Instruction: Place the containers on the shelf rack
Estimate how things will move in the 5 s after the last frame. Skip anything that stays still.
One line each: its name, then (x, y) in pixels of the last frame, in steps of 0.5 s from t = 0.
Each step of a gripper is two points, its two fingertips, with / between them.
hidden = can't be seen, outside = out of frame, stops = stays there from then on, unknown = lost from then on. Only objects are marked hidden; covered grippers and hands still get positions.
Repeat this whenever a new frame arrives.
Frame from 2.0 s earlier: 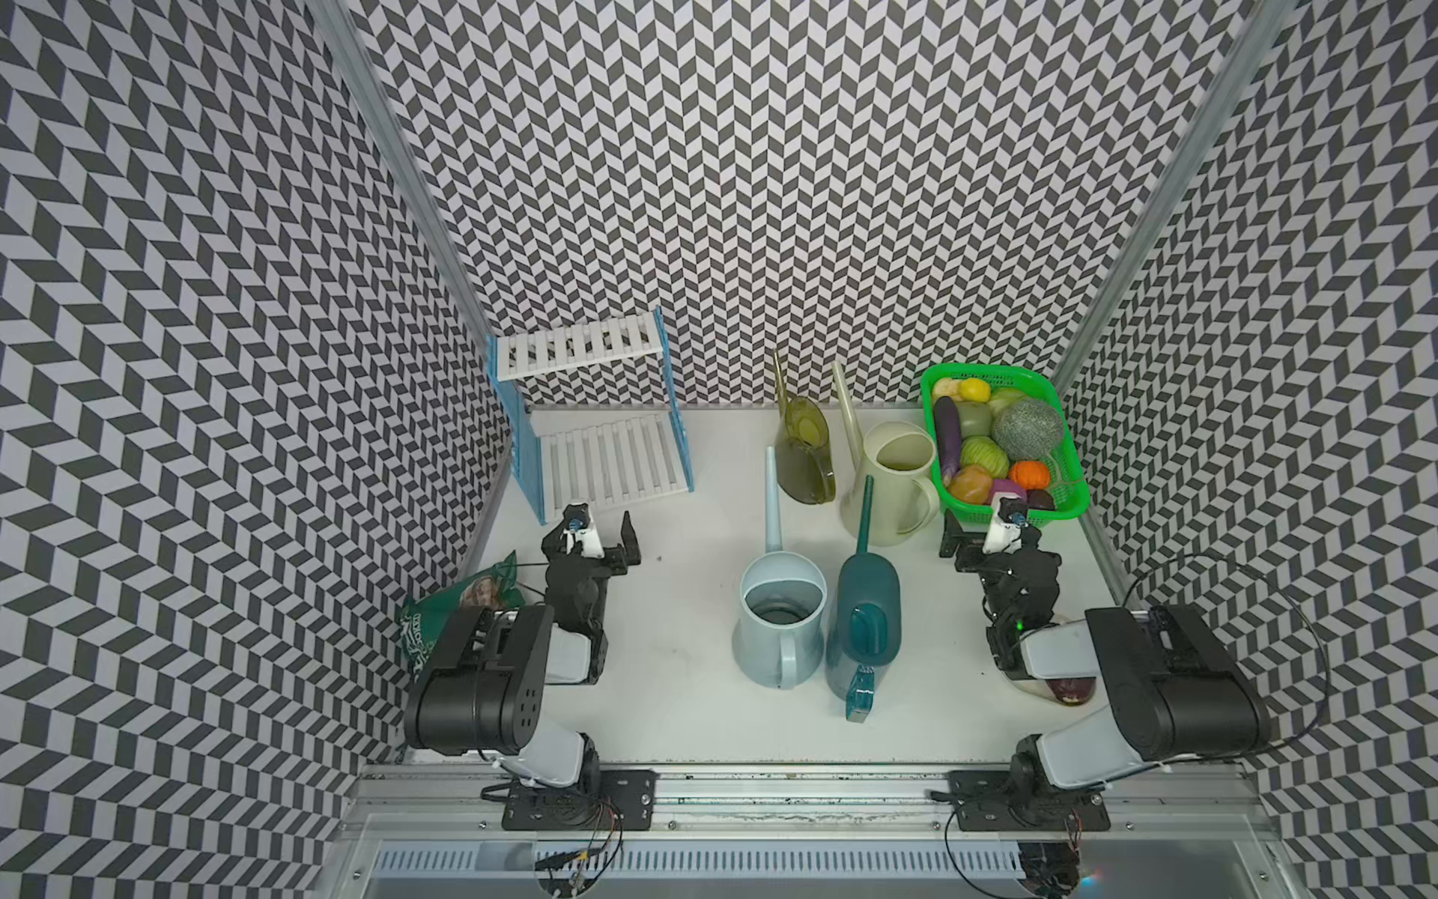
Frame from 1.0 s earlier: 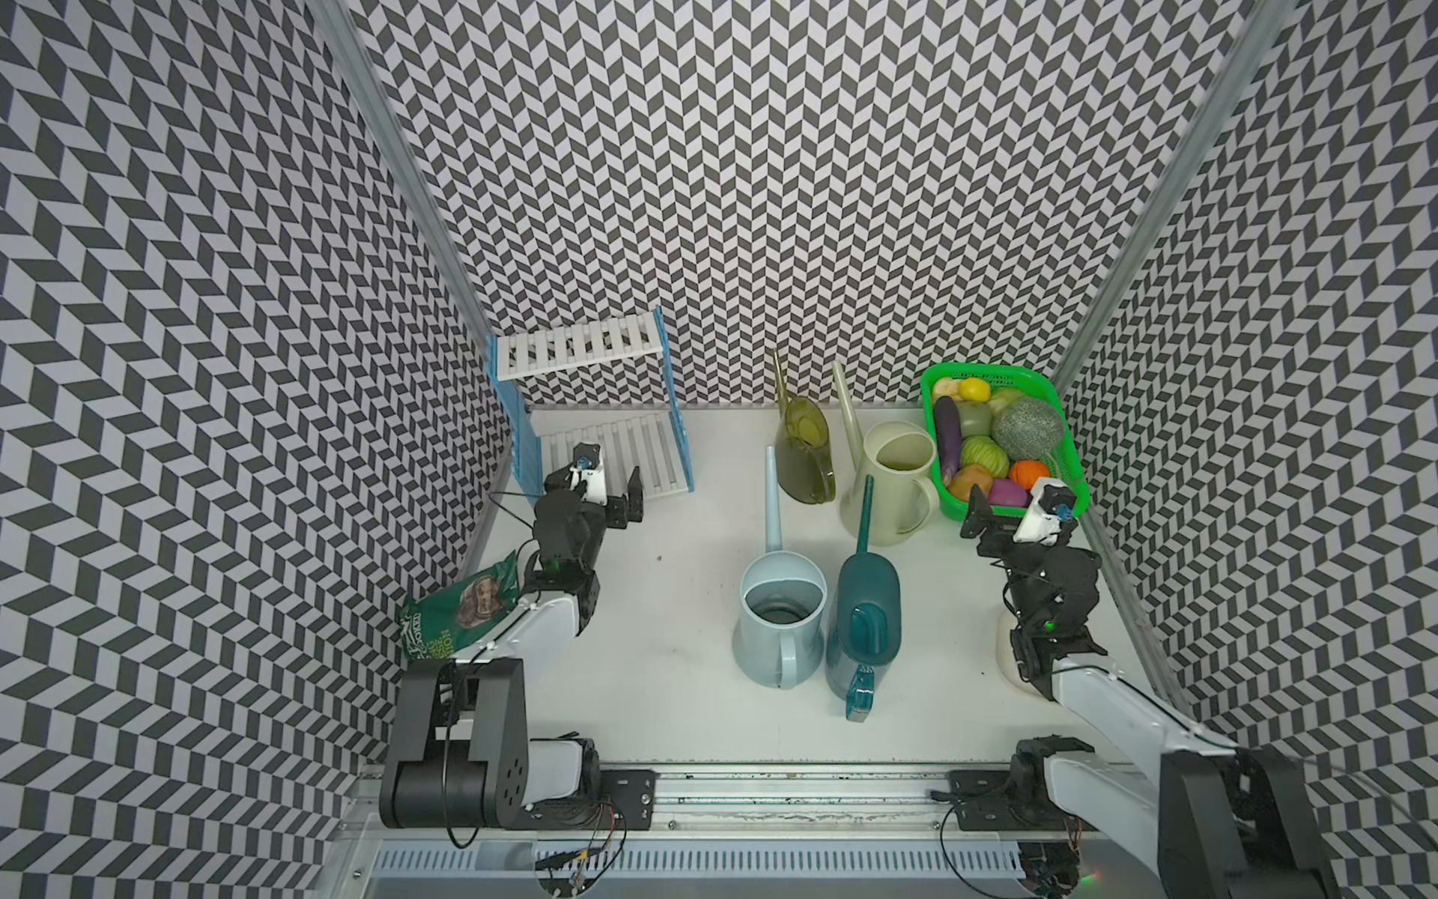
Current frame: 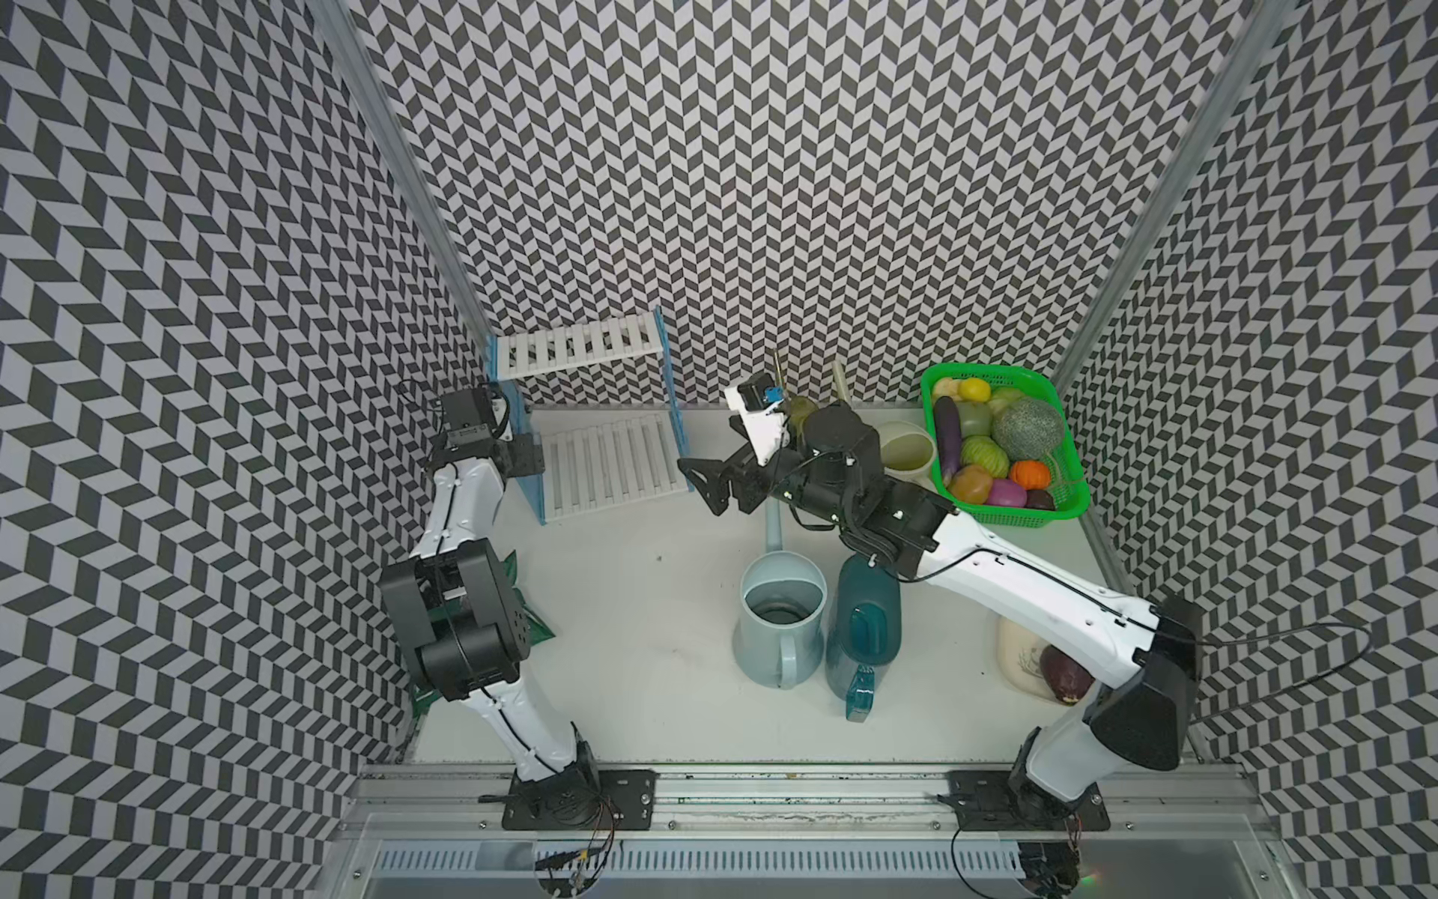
white and blue shelf rack: (591, 416) (594, 416) (597, 416) (614, 419) (641, 423) (665, 426) (679, 420) stops
robot's left gripper: (485, 456)/(535, 451) (498, 451)/(531, 448) (522, 449)/(529, 448) (537, 455)/(544, 454) (573, 453)/(579, 453) (590, 451)/(596, 451) (596, 447)/(610, 447) (584, 450)/(629, 452) (589, 432)/(645, 446) (703, 501)/(738, 533) (726, 541)/(752, 583)
robot's right gripper: (683, 459)/(733, 420) (676, 463)/(728, 426) (678, 469)/(729, 435) (678, 462)/(732, 431) (673, 453)/(730, 433) (687, 458)/(745, 441) (702, 446)/(763, 430) (758, 454)/(822, 438) (825, 465)/(891, 455) (830, 482)/(894, 472) (811, 531)/(863, 496)

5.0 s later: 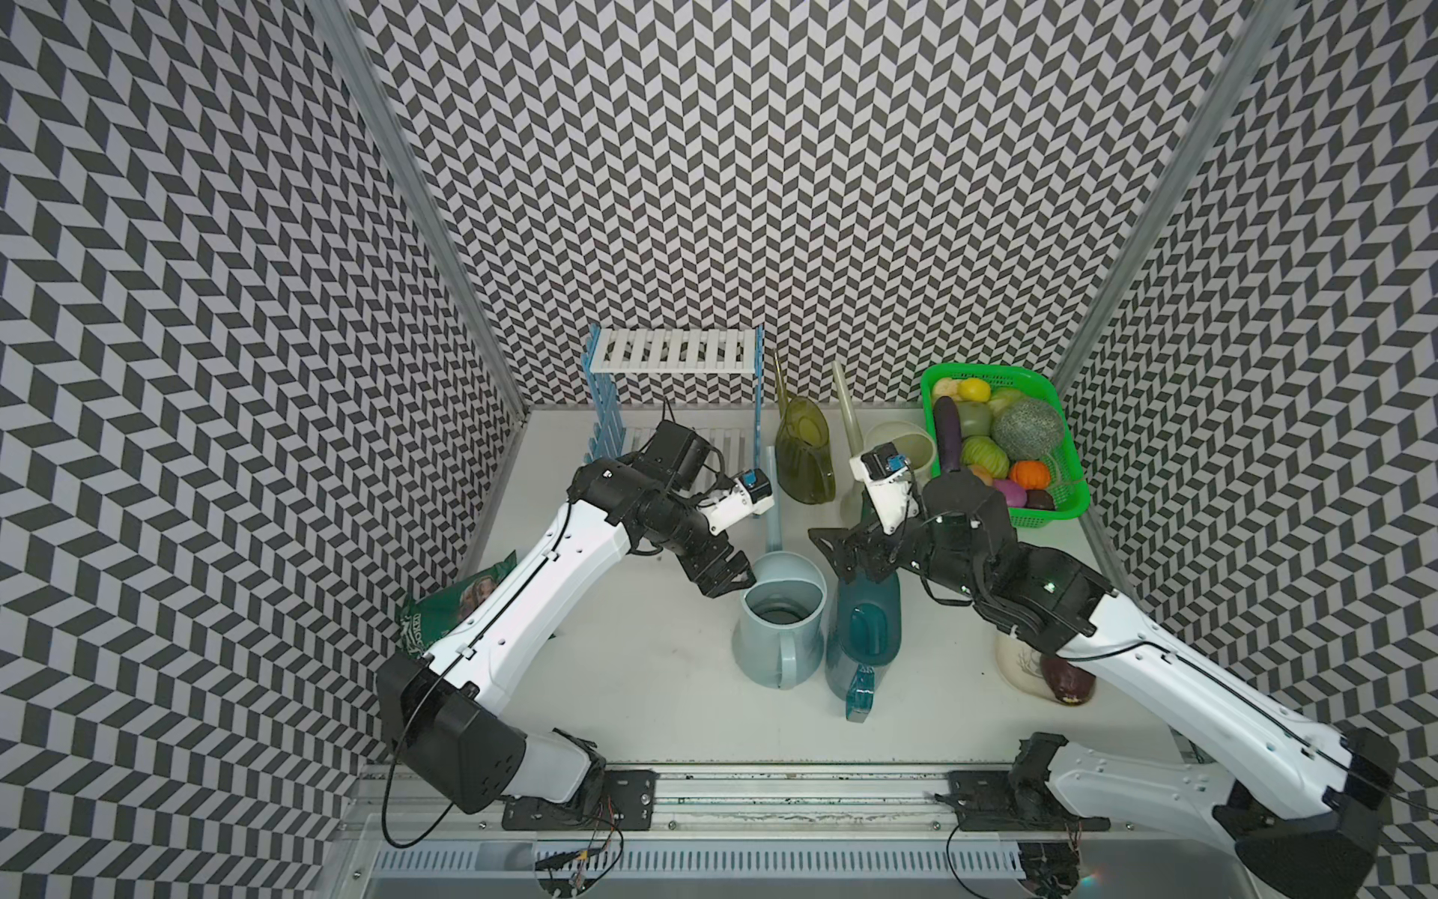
light blue watering can: (780, 607) (777, 607) (773, 600) (764, 580) (761, 568) (757, 556) (755, 546) (755, 546) (750, 537) stops
robot's left gripper: (726, 541)/(752, 583) (728, 560)/(753, 601) (729, 549)/(757, 588) (721, 523)/(751, 561) (709, 489)/(739, 527) (711, 473)/(741, 518) (695, 522)/(722, 581) (705, 553)/(736, 601) (668, 523)/(705, 563) (683, 535)/(711, 577) (700, 532)/(720, 563)
robot's right gripper: (811, 531)/(863, 496) (799, 583)/(832, 538) (779, 594)/(809, 550) (767, 586)/(798, 544) (753, 557)/(789, 523) (757, 541)/(803, 506) (803, 501)/(860, 476) (817, 487)/(878, 473) (820, 485)/(881, 472) (811, 514)/(867, 485) (820, 521)/(874, 491)

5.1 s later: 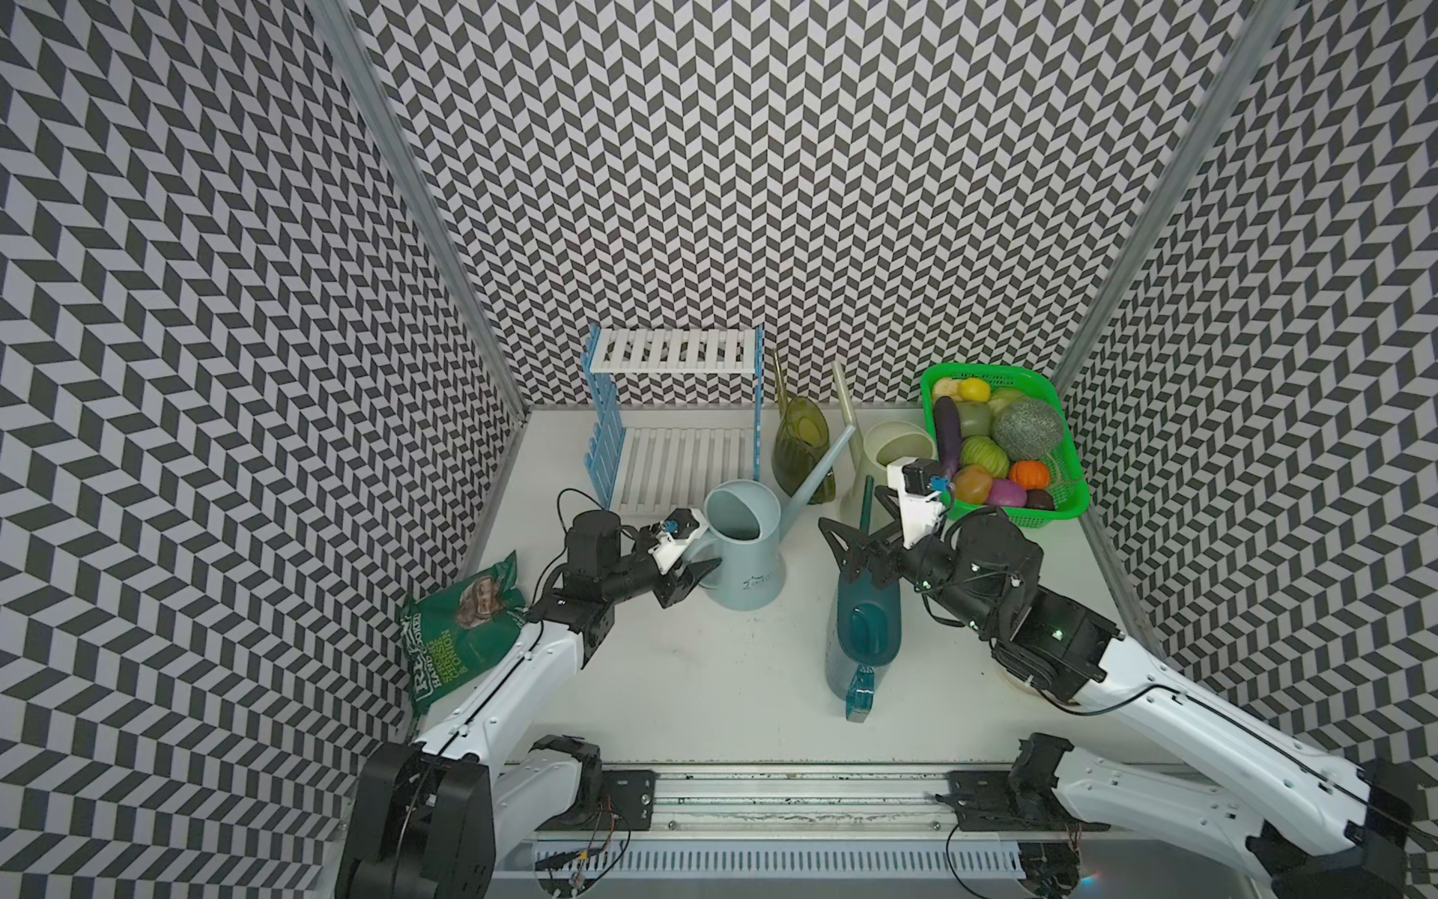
light blue watering can: (748, 535) (753, 539) (748, 542) (726, 499) (668, 443) (605, 393) (594, 373) (595, 362) (590, 338) stops
robot's left gripper: (702, 534)/(720, 561) (710, 546)/(716, 556) (704, 546)/(710, 555) (678, 505)/(686, 514) (624, 449)/(636, 456) (564, 416)/(578, 419) (554, 393)/(568, 395) (555, 388)/(570, 391) (548, 361)/(563, 363) stops
robot's right gripper: (820, 521)/(873, 492) (820, 521)/(873, 494) (822, 521)/(875, 496) (816, 517)/(868, 488) (806, 506)/(851, 473) (712, 471)/(756, 460) (729, 461)/(764, 460) (735, 448)/(764, 448) (749, 451)/(756, 451) (744, 461)/(751, 461) (742, 478)/(749, 478)

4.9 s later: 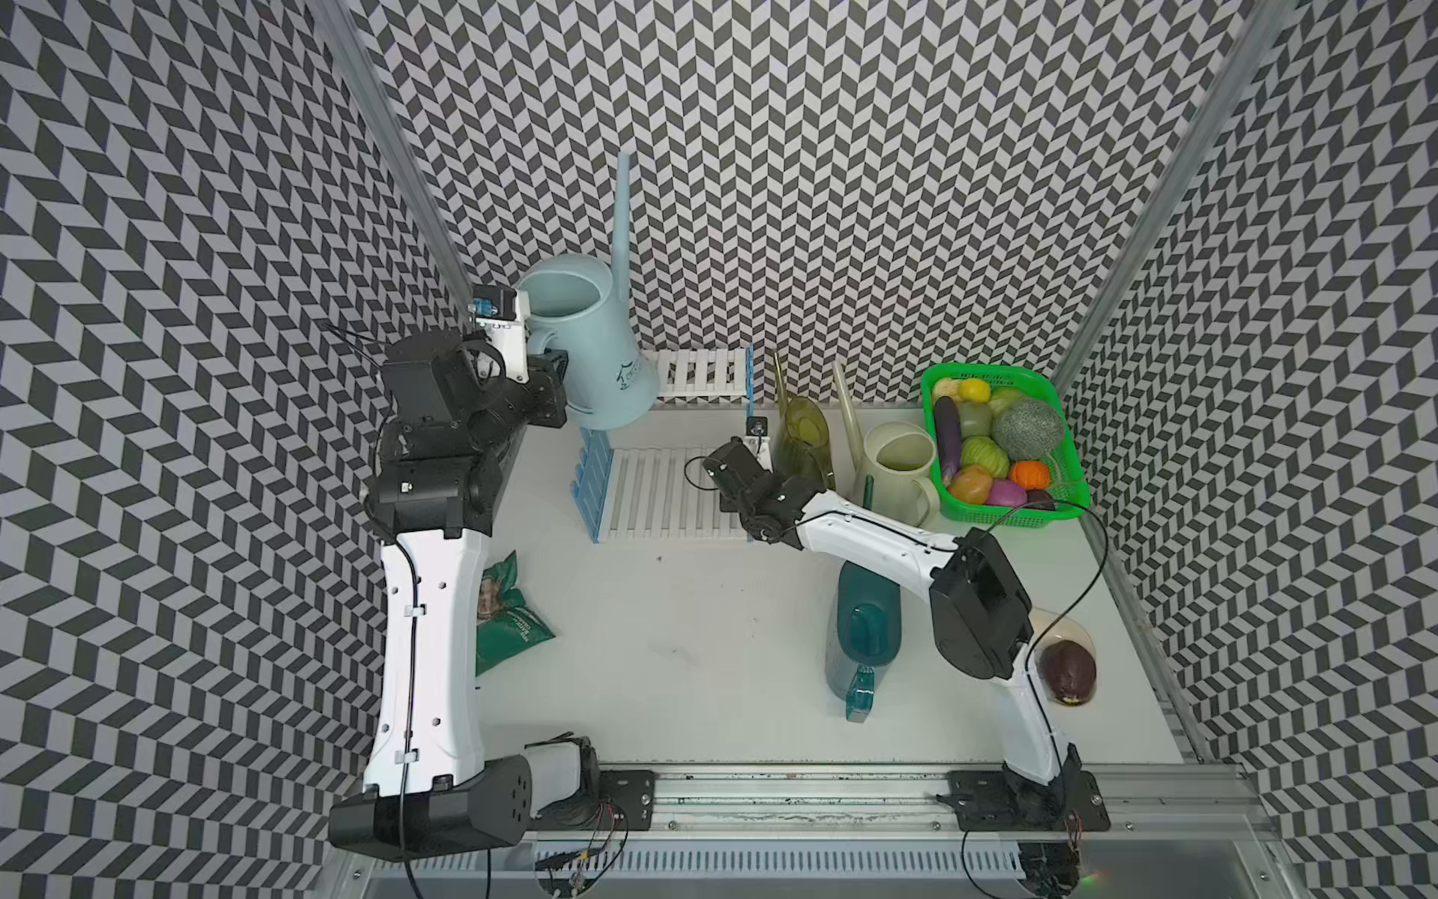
robot's left gripper: (549, 354)/(563, 355) (577, 342)/(590, 342) (574, 331)/(589, 331) (582, 334)/(596, 334) (580, 333)/(594, 333) (581, 334)/(595, 333) (581, 334)/(595, 334) (575, 334)/(601, 334) (566, 335)/(607, 335) (534, 376)/(611, 383) (606, 471)/(666, 502)
robot's right gripper: (743, 475)/(750, 475) (741, 485)/(749, 485) (746, 491)/(754, 491) (746, 491)/(754, 491) (747, 492)/(755, 492) (746, 499)/(759, 498) (746, 500)/(759, 500) (742, 504)/(762, 503) (738, 491)/(770, 491) (729, 487)/(777, 480) (791, 517)/(843, 507)

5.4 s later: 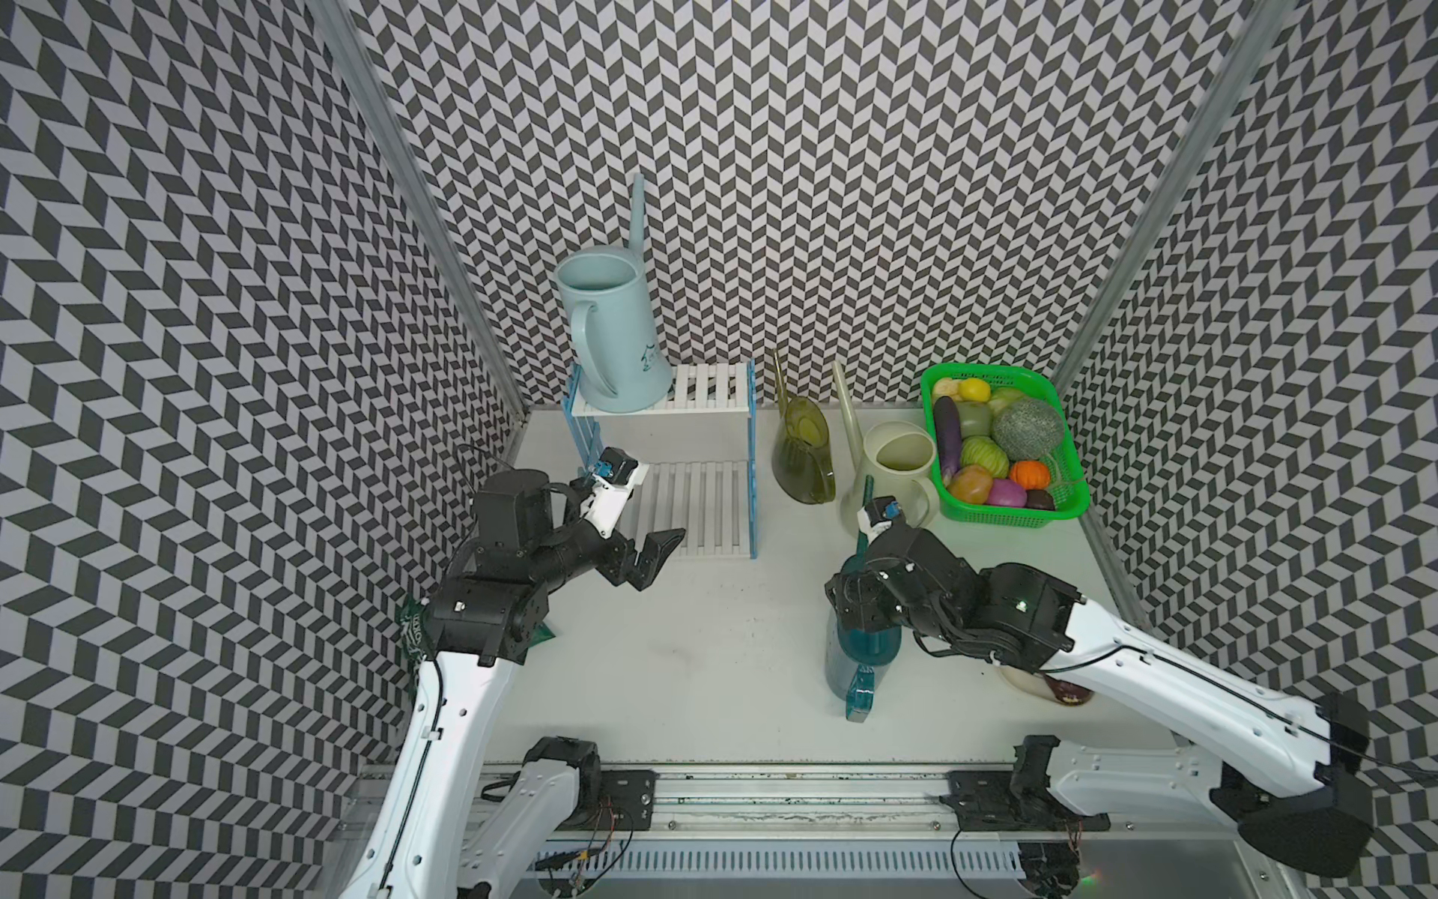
dark teal watering can: (863, 620) (863, 620) (863, 620) (865, 618) (867, 614) (866, 610) (852, 595) (831, 575) stops
robot's left gripper: (632, 492)/(683, 532) (646, 504)/(691, 545) (650, 505)/(695, 543) (653, 507)/(697, 544) (653, 510)/(697, 547) (652, 511)/(697, 549) (652, 512)/(697, 550) stops
robot's right gripper: (827, 588)/(880, 577) (846, 677)/(912, 659) (830, 714)/(891, 699) (837, 702)/(872, 697) (857, 693)/(882, 689) (873, 686)/(888, 683) (866, 676)/(880, 671) (829, 636)/(850, 630) (814, 637)/(847, 626) (835, 651)/(865, 639) (832, 640)/(858, 628)

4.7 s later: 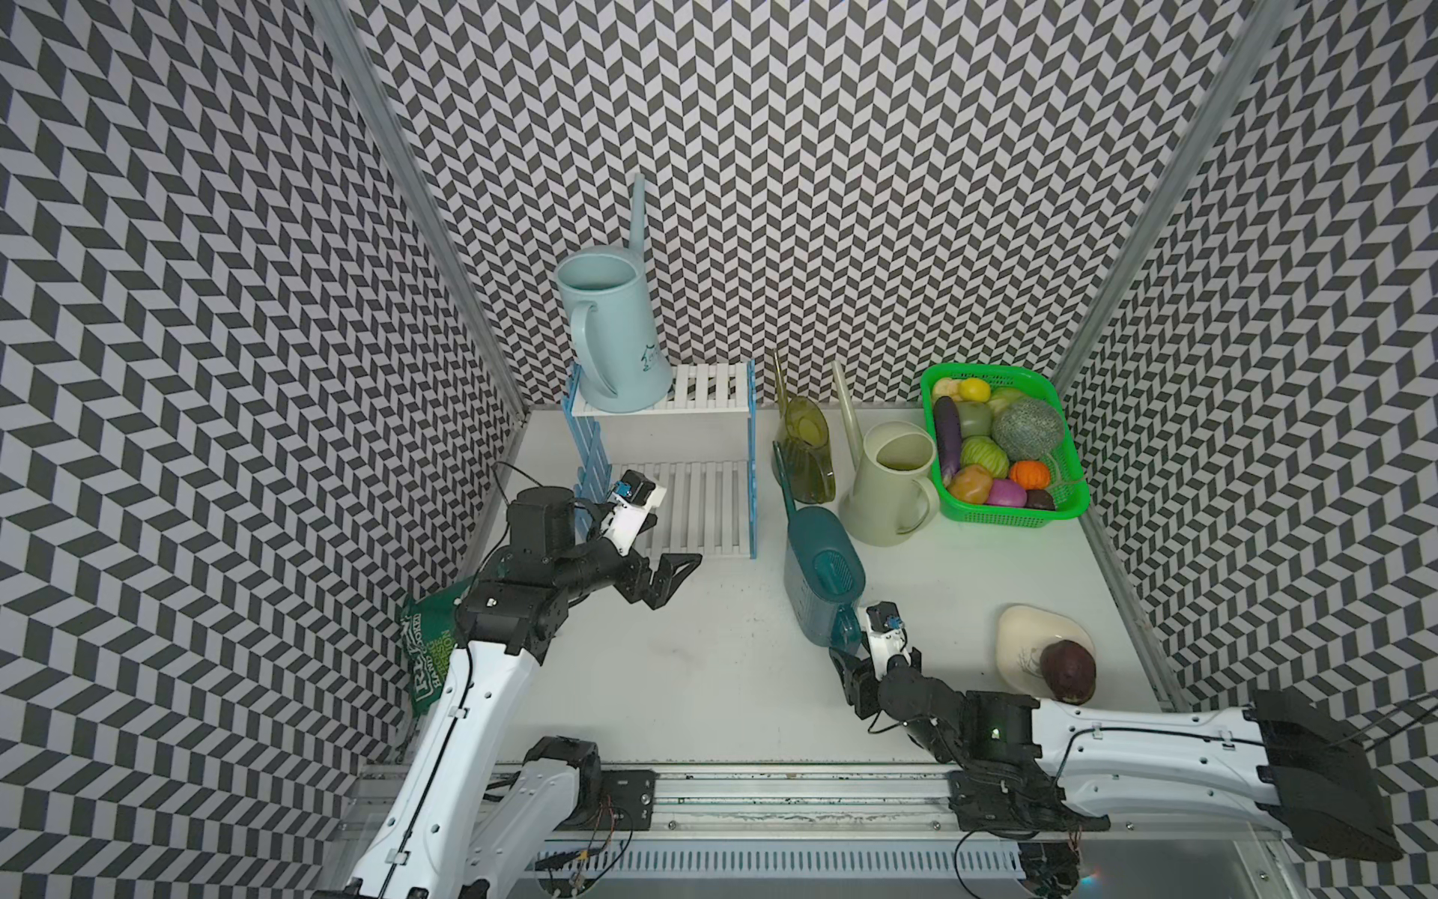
dark teal watering can: (822, 571) (823, 571) (824, 571) (825, 571) (825, 571) (820, 558) (794, 494) (769, 430) (744, 373) (719, 319) (710, 330)
robot's left gripper: (656, 520)/(700, 558) (656, 522)/(700, 561) (657, 526)/(700, 564) (656, 525)/(699, 565) (649, 524)/(694, 563) (602, 498)/(659, 532) (552, 497)/(614, 522) (572, 490)/(628, 518) (581, 491)/(636, 521) stops
robot's right gripper: (830, 651)/(859, 638) (832, 636)/(858, 624) (834, 634)/(860, 622) (838, 627)/(858, 619) (847, 627)/(859, 621) (843, 618)/(857, 612) (829, 598)/(844, 591) (780, 522)/(799, 517) (728, 393)/(747, 392) (706, 364)/(724, 363) (703, 368)/(720, 367)

